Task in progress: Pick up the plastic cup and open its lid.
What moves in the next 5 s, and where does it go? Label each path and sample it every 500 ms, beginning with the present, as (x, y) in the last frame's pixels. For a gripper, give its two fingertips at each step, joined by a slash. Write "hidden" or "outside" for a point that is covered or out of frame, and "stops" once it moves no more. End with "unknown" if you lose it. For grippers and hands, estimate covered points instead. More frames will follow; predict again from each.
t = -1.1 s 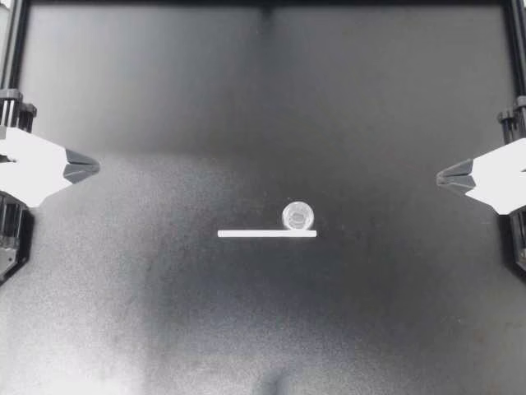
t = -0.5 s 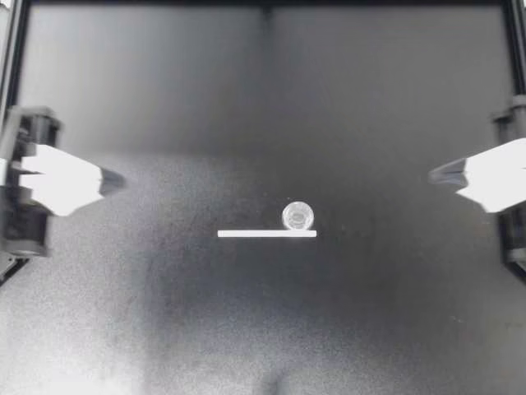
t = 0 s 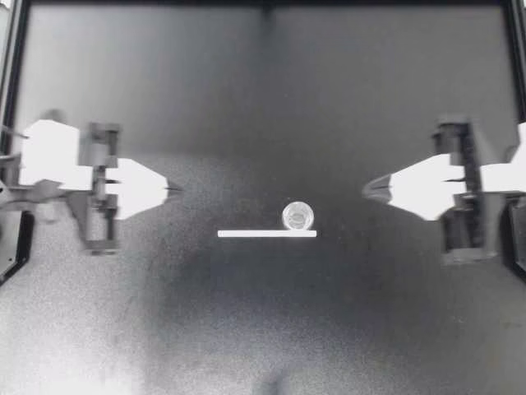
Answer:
robot's left gripper: (174, 191)/(174, 191) (199, 181)/(199, 217) (244, 192)/(244, 232) (265, 198)/(265, 236) (273, 200)/(274, 237) (279, 201)/(280, 238) (281, 200)/(282, 237) (287, 200)/(289, 237) (291, 202)/(293, 238) (292, 204)/(293, 237) (292, 208)/(293, 231)
robot's right gripper: (375, 189)/(375, 189) (328, 202)/(328, 202) (308, 207)/(308, 207) (305, 216)/(305, 216) (308, 221)/(308, 221) (309, 221)/(309, 221) (312, 215)/(312, 215) (316, 217)/(316, 217) (312, 227)/(312, 227) (309, 227)/(309, 227) (314, 225)/(314, 225)

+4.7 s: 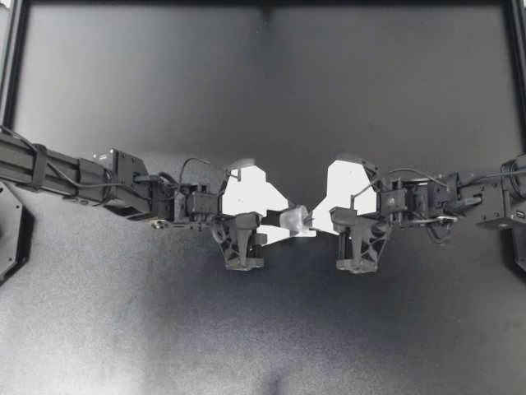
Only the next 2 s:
clear plastic cup with lid: (294, 220) (288, 208) (277, 193) (272, 184) (275, 184)
robot's left gripper: (292, 209)/(293, 232) (286, 207)/(287, 230) (267, 185)/(266, 211) (263, 179)/(260, 207) (267, 179)/(264, 206)
robot's right gripper: (309, 227)/(309, 227) (318, 212)/(318, 212) (328, 206)/(327, 194) (320, 211)/(319, 173) (303, 194)/(306, 162)

